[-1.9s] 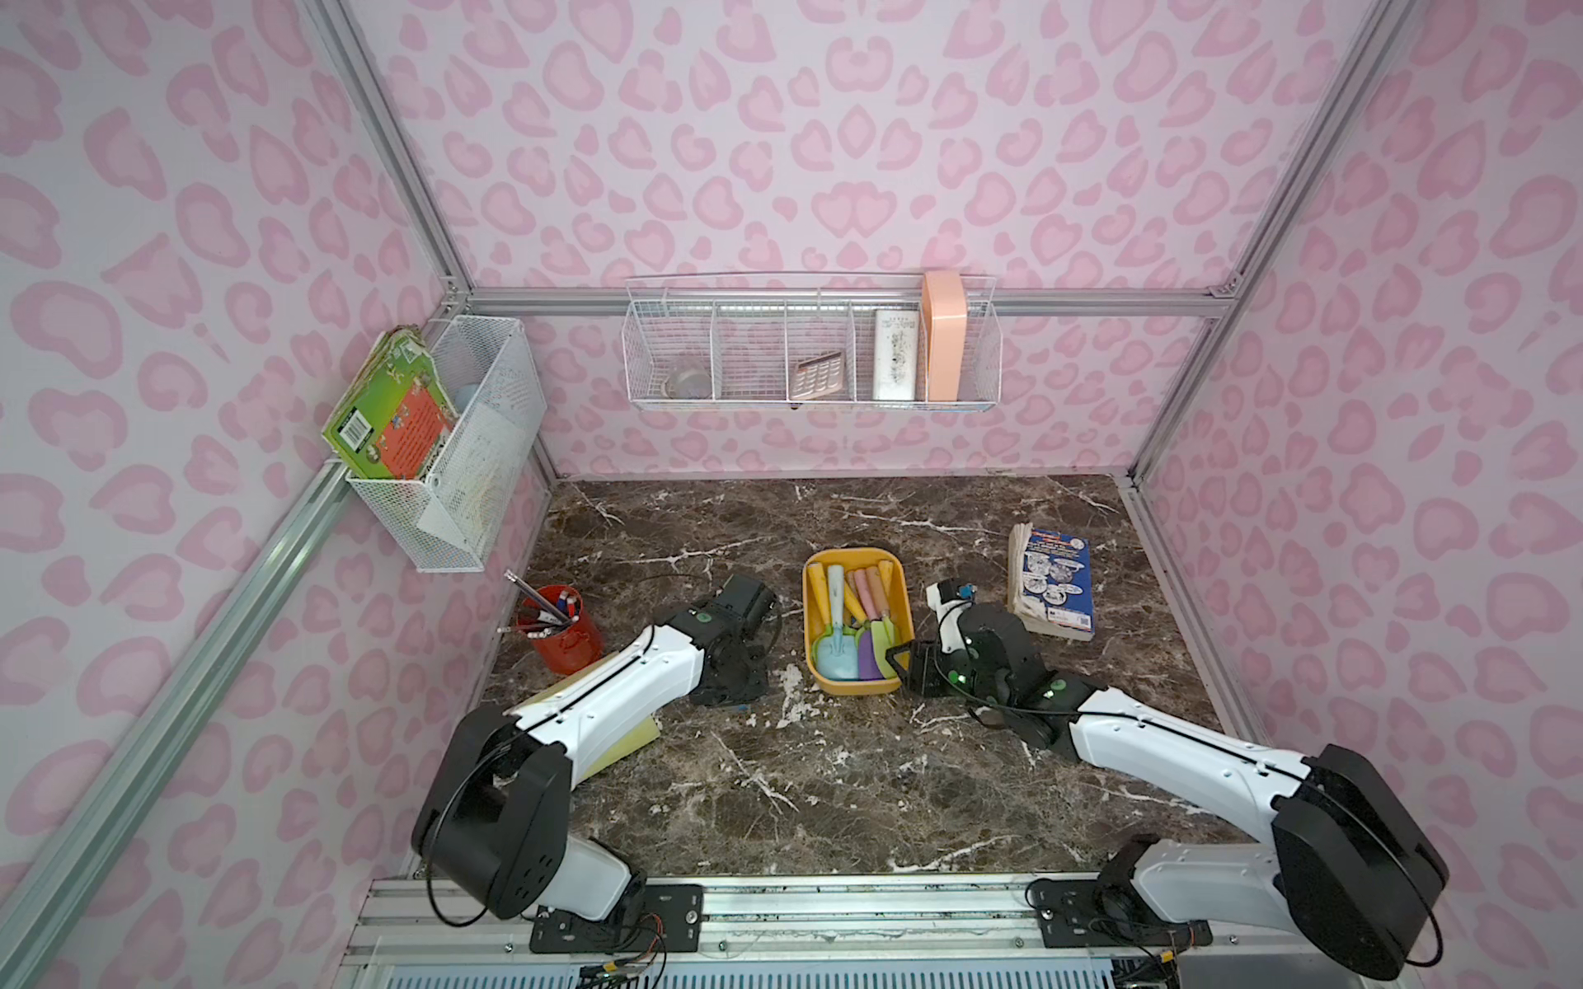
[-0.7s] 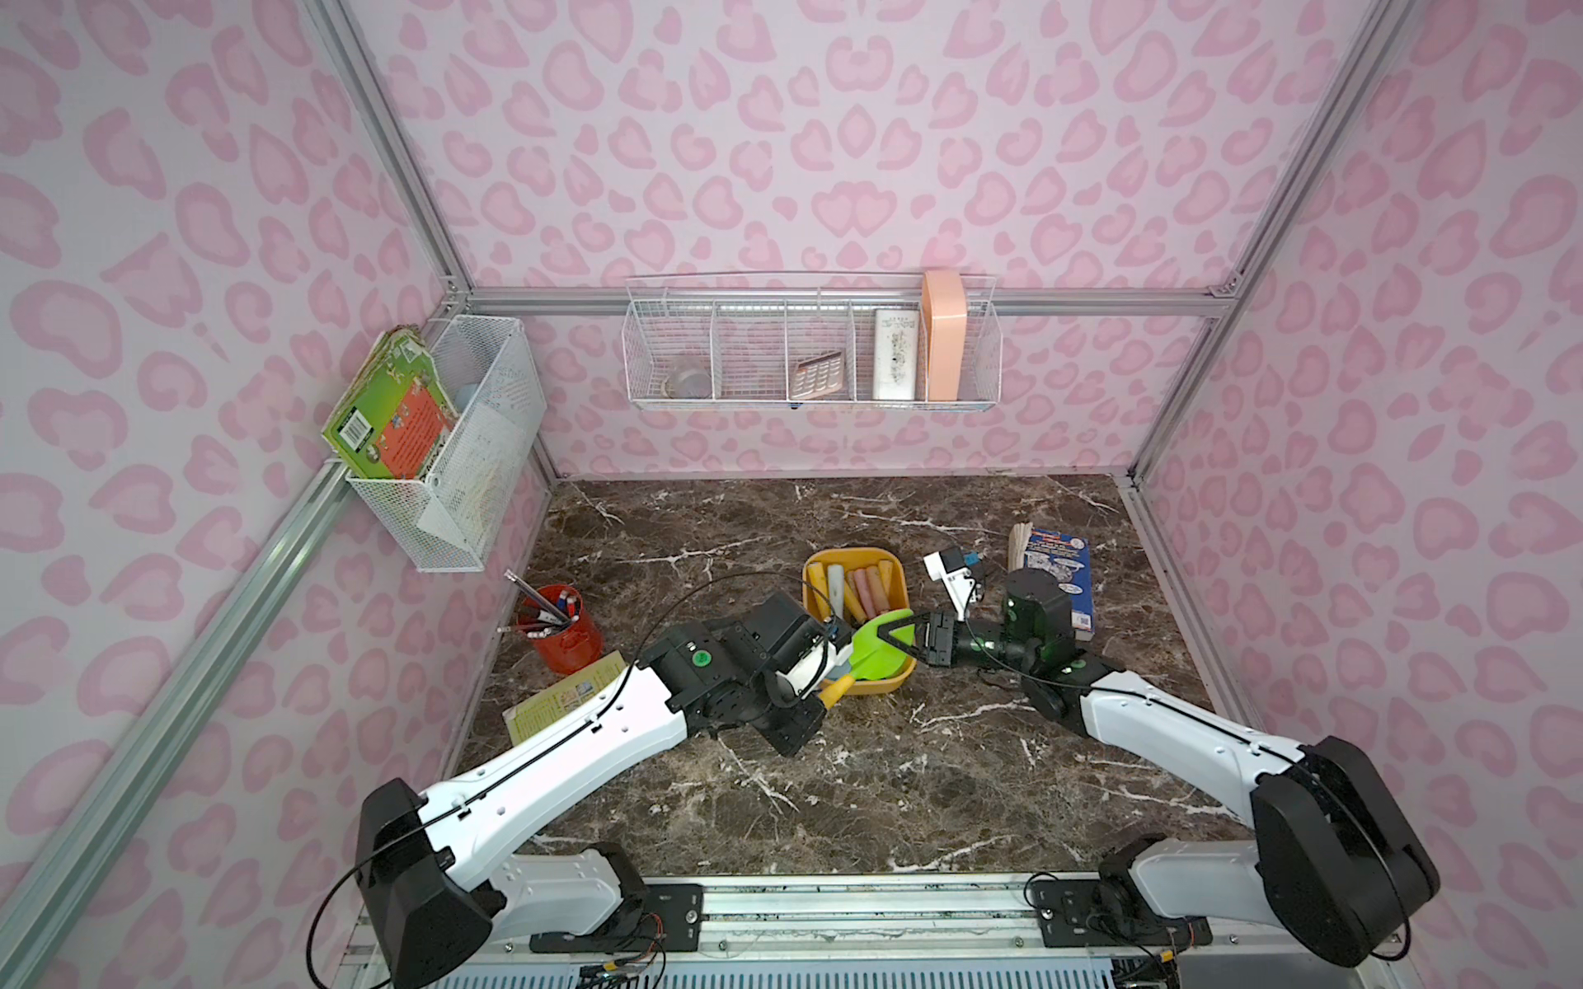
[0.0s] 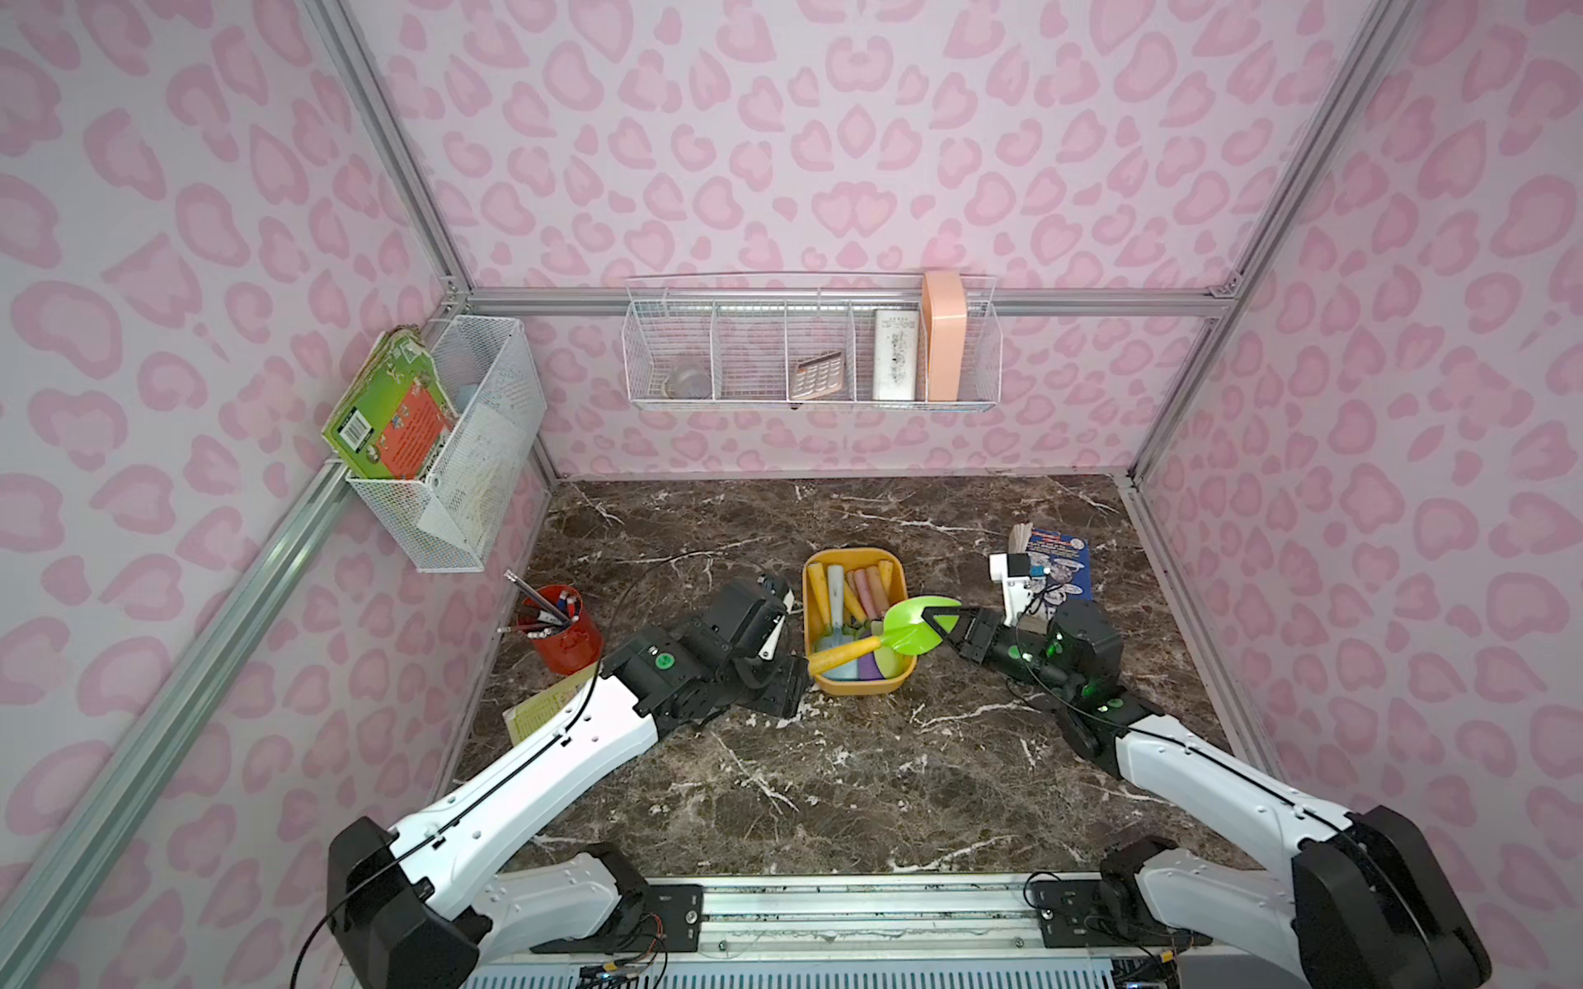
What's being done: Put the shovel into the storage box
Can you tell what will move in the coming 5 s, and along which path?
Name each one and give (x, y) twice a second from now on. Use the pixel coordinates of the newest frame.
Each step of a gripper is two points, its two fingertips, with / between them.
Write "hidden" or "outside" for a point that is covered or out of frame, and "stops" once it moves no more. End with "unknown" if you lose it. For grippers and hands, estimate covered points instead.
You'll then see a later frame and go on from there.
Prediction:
green shovel with yellow handle: (893, 633) (900, 616) (900, 616) (896, 618) (873, 633) (882, 677) (884, 693) (868, 680) (873, 649) (873, 633) (866, 633)
robot's left gripper: (760, 670)/(806, 682) (786, 648)/(832, 643) (821, 620)/(850, 618) (841, 612)/(846, 611) (813, 598)/(825, 598) (828, 640)/(839, 643) (832, 638)/(841, 641) (776, 611)/(805, 607) (719, 644)/(755, 633) (724, 661)/(759, 649) (726, 667)/(760, 654)
robot's right gripper: (923, 613)/(923, 614) (936, 602)/(936, 602) (933, 600)/(933, 601) (935, 602)/(935, 603) (956, 611)/(965, 615) (904, 646)/(914, 640) (876, 687)/(876, 681) (872, 664)/(873, 663) (879, 621)/(879, 622) (892, 624)/(892, 625) (873, 626)/(878, 631)

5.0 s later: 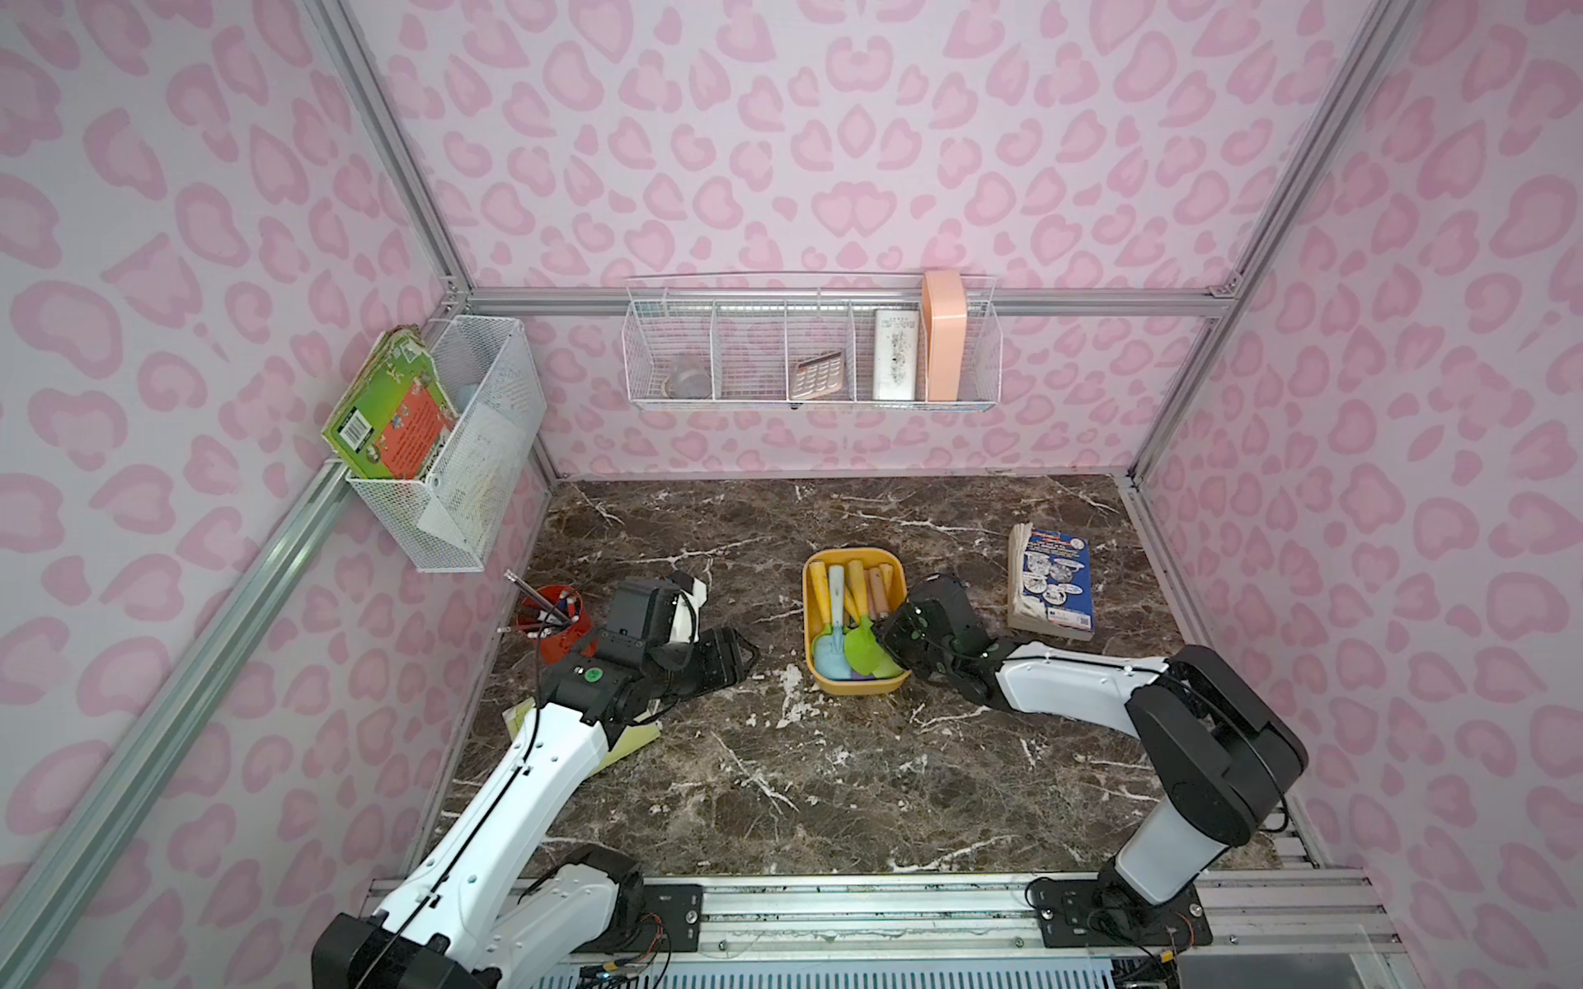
robot's left gripper: (726, 667)/(760, 654) (730, 668)/(762, 656) (730, 669)/(762, 656) (731, 671)/(762, 659) (734, 671)/(764, 658) (734, 673)/(763, 661) (734, 674)/(764, 662) (713, 661)/(768, 643) (666, 610)/(731, 602) (609, 600)/(677, 602) (610, 617)/(671, 615)
robot's right gripper: (873, 626)/(878, 631) (865, 625)/(869, 629) (859, 615)/(867, 622) (875, 626)/(885, 633) (867, 641)/(869, 642) (857, 635)/(862, 639) (866, 637)/(874, 644) (929, 602)/(950, 613) (985, 549)/(1041, 564) (1041, 596)/(1109, 607) (1083, 621)/(1151, 642)

